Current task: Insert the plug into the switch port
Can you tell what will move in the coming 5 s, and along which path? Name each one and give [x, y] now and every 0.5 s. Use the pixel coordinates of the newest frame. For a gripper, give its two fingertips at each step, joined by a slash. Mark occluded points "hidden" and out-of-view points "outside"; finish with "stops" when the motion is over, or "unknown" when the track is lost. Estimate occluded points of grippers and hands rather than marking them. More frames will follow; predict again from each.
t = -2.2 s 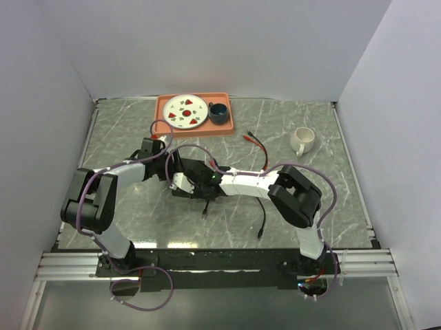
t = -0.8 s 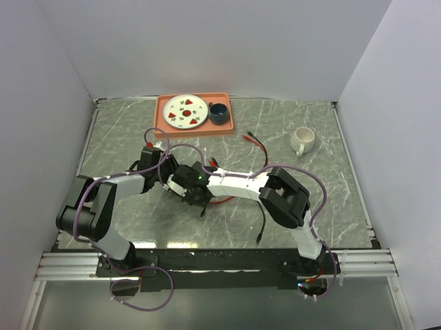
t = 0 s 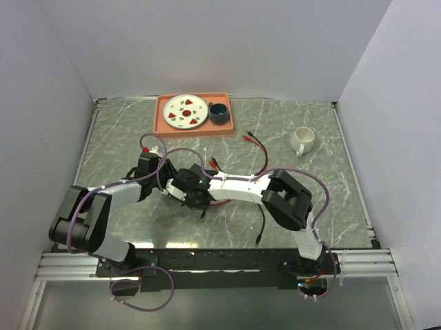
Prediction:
red ethernet cable: [248, 192] [258, 194] [257, 192] [256, 192] [256, 192] [256, 193] [257, 194] [259, 195] [260, 195] [262, 196] [264, 197]
black ethernet cable: [243, 201] [257, 201] stops
robot's left gripper: [178, 183]/[184, 180] [178, 198]/[185, 195] [173, 195]/[181, 191] [179, 192]/[185, 189] [179, 192]/[185, 188] [181, 189]/[185, 186] [181, 189]/[184, 187] [183, 189]/[185, 188] [185, 189]/[187, 188] stops
robot's right gripper: [205, 203]/[205, 202] [223, 194]/[223, 194] [218, 199]/[219, 198] [215, 199]/[215, 198] [214, 201]/[215, 200] [212, 204]/[213, 203] [212, 205]/[213, 204] [214, 205]/[215, 204] [216, 205]/[216, 204] stops

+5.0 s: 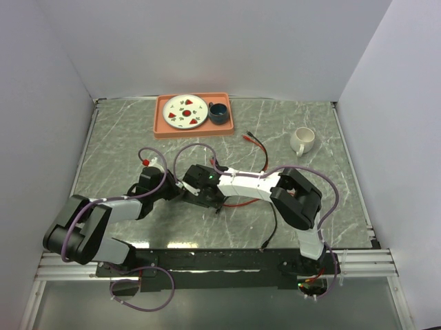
red ethernet cable: [264, 197] [265, 197] [267, 197] [267, 196] [267, 196] [267, 192] [267, 182] [267, 181] [267, 181] [267, 181] [271, 184]
robot's left gripper: [187, 188]/[189, 187] [188, 187]/[190, 186] [191, 185]/[193, 183] [193, 183]/[195, 182] [192, 184]/[194, 183] [186, 190]/[200, 182] [179, 196]/[197, 189] [210, 205]/[226, 204] [218, 213]/[225, 213] [216, 212]/[216, 212] [212, 216]/[213, 216]
robot's right gripper: [217, 204]/[218, 203] [218, 203]/[218, 202] [219, 203]/[219, 202] [217, 203]/[217, 202] [218, 201]/[219, 200] [212, 193]/[216, 186] [196, 175]/[209, 158] [217, 187]/[231, 171] [230, 176]/[249, 165] [231, 185]/[249, 173] [220, 210]/[229, 192]

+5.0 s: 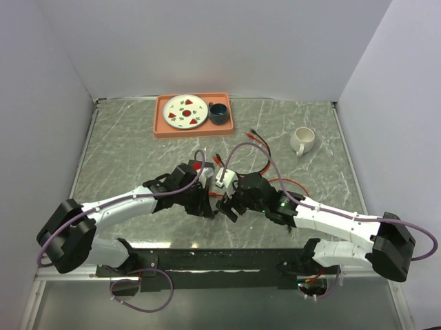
red ethernet cable: [271, 184] [271, 186] [270, 196] [269, 199] stops
black ethernet cable: [265, 201] [260, 207] [265, 212] [270, 215] [265, 217] [263, 219] [264, 220] [264, 220] [266, 220] [267, 220] [251, 217]
robot's left gripper: [212, 216]/[213, 216] [210, 230]/[210, 230] [204, 214]/[204, 214] [209, 203]/[209, 203] [207, 203]/[207, 203] [209, 206]/[209, 206] [209, 207]/[209, 207] [209, 207]/[209, 207] [197, 202]/[210, 197] [169, 175]/[189, 169] [171, 174]/[188, 168]
robot's right gripper: [220, 210]/[229, 192] [220, 207]/[230, 190] [220, 207]/[230, 190] [221, 202]/[231, 184] [217, 210]/[225, 190] [214, 211]/[221, 193] [210, 206]/[211, 201] [210, 207]/[210, 205] [211, 205]/[212, 203] [219, 191]/[220, 190] [214, 188]/[215, 186]

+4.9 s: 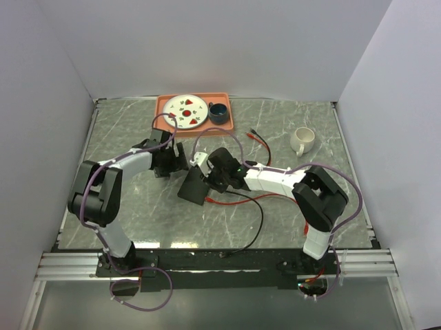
robot's left gripper: [170, 175]/[188, 168] [177, 171]/[191, 167] [187, 172]/[200, 169] [188, 172]/[200, 170] [188, 172]/[200, 169] [189, 172]/[201, 170] [192, 172]/[200, 170] [195, 170]/[197, 169] [192, 176]/[198, 175] [196, 178]/[200, 177] [198, 178]/[202, 177]
robot's right gripper: [213, 187]/[214, 185] [216, 194]/[217, 192] [216, 195]/[217, 193] [216, 194]/[217, 192] [215, 193]/[216, 191] [215, 194]/[216, 192] [214, 194]/[215, 192] [215, 194]/[216, 193] [216, 194]/[217, 193] [219, 196]/[220, 194] [220, 196]/[222, 195]

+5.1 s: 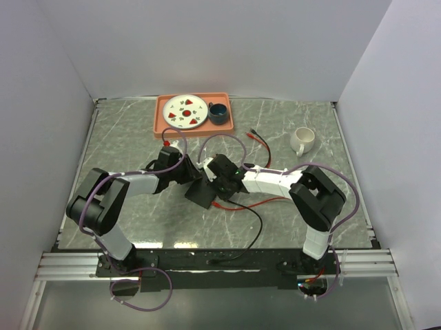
black network switch: [205, 187] [205, 187] [205, 187] [203, 186] [201, 184] [199, 182] stops
red ethernet cable: [271, 202] [271, 202] [271, 202] [270, 201] [268, 199] stops
black ethernet cable: [249, 224] [249, 224] [249, 224] [249, 223] [247, 222] [246, 220] [240, 219] [238, 219] [238, 219] [238, 219] [241, 220]
robot's left gripper: [198, 178]/[202, 177] [198, 178]/[202, 177] [198, 178]/[202, 176] [198, 178]/[201, 176] [194, 176]/[197, 174] [192, 174]/[195, 173] [192, 169]/[195, 168] [192, 168]/[196, 168] [195, 167]/[198, 166] [191, 168]/[198, 167] [189, 172]/[201, 170]
robot's right gripper: [220, 196]/[222, 195] [220, 196]/[222, 195] [220, 196]/[222, 194] [219, 194]/[221, 192] [216, 192]/[217, 190] [213, 189]/[214, 188] [209, 188]/[210, 186] [209, 186]/[210, 185] [210, 186]/[211, 184] [211, 186]/[212, 185] [206, 186]/[215, 177]

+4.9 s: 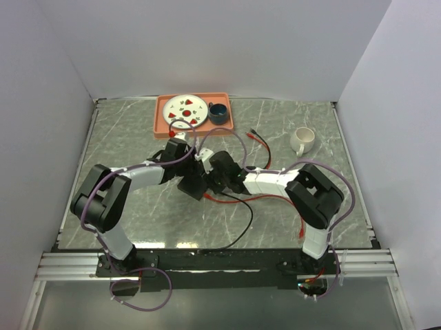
short red ethernet cable: [252, 164] [252, 164] [252, 164] [252, 164] [252, 164] [252, 164] [254, 164] [257, 164] [255, 170] stops
robot's left gripper: [190, 172]/[202, 170] [191, 178]/[203, 175] [191, 179]/[203, 176] [184, 178]/[201, 175] [173, 164]/[192, 160] [172, 163]/[190, 158] [172, 162]/[191, 157] [180, 157]/[196, 152] [203, 162]/[211, 157] [215, 168]/[221, 165] [219, 167]/[219, 167]
robot's right gripper: [208, 186]/[213, 180] [200, 177]/[213, 163] [212, 180]/[221, 171] [223, 159]/[235, 153] [217, 150]/[225, 146] [213, 161]/[219, 158] [216, 159]/[216, 159] [230, 162]/[230, 162] [222, 171]/[222, 171] stops

